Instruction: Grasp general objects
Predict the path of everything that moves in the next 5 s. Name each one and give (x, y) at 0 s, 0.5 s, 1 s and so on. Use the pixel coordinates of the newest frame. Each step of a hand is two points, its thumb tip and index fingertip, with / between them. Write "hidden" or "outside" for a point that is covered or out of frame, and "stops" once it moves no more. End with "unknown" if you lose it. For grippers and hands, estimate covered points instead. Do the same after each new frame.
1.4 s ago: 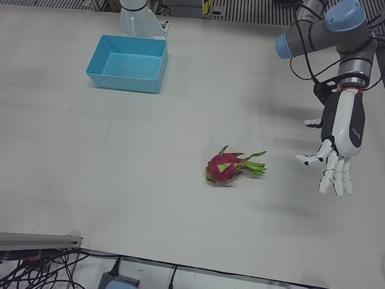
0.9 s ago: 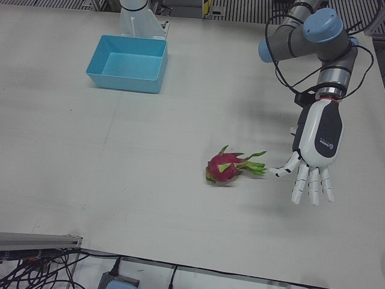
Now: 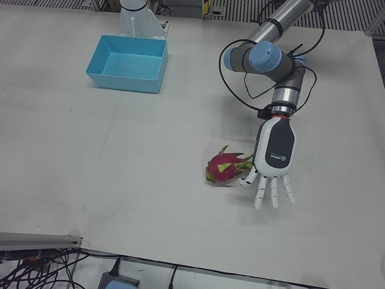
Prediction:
pink dragon fruit: (231, 166) (231, 166) (231, 166) (232, 166) (233, 166) (234, 167) (234, 168) (224, 162) (215, 157) (191, 135) (146, 85)
white five-fingered robot hand: (261, 139)/(240, 179) (241, 139)/(219, 177) (230, 141)/(208, 176) (227, 142)/(207, 176) (225, 144)/(206, 176) (227, 147)/(209, 176) (228, 149)/(210, 175) (219, 146)/(201, 169) (210, 142)/(192, 164) (188, 122)/(169, 137) (147, 73)/(123, 78)

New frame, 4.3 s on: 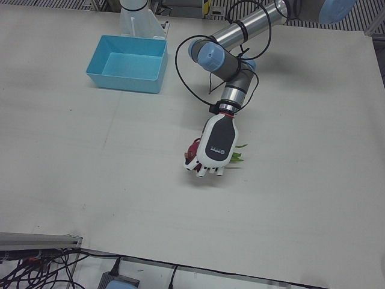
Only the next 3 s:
pink dragon fruit: (209, 154) (164, 104) (119, 54) (96, 23) (105, 33) (119, 51) (129, 63)
white five-fingered robot hand: (204, 140)/(186, 160) (163, 92)/(140, 101) (122, 43)/(94, 41) (101, 14)/(71, 9) (105, 15)/(73, 9) (113, 22)/(81, 15) (119, 26)/(85, 19)

